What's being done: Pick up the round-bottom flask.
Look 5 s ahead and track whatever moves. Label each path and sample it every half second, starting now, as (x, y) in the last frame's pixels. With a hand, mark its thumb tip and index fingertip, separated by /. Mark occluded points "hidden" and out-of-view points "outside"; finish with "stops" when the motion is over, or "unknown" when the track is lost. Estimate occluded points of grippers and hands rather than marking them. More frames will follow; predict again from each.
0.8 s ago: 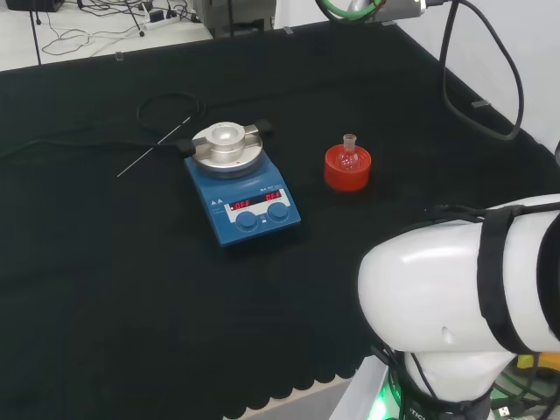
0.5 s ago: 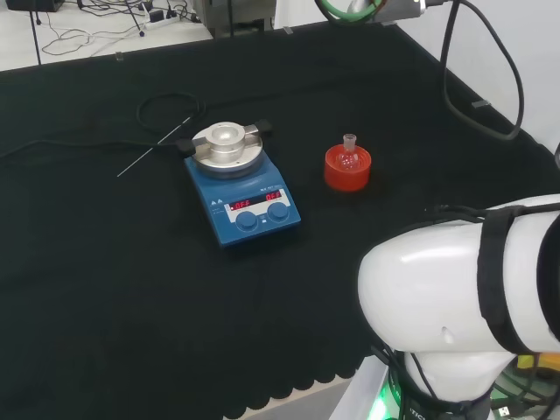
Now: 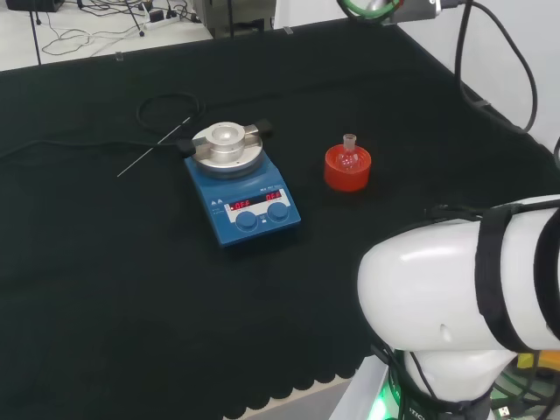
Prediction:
robot hand: outside outside outside (364, 43)/(380, 26) (373, 68)/(387, 50) (362, 90)/(377, 71) (347, 112)/(362, 88) (344, 134)/(359, 111) (342, 149)/(357, 127) (342, 151)/(357, 130) (341, 149)/(356, 132)

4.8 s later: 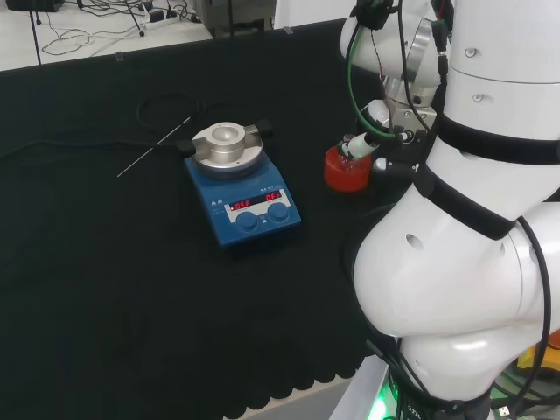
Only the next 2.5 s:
small glass round-bottom flask: (348, 154) (348, 154) (348, 153) (348, 149) (348, 146) (348, 143)
robot hand: (341, 150)/(357, 130) (340, 148)/(355, 134) (340, 146)/(353, 136) (340, 142)/(353, 132) (341, 137)/(353, 129) (341, 134)/(353, 126)

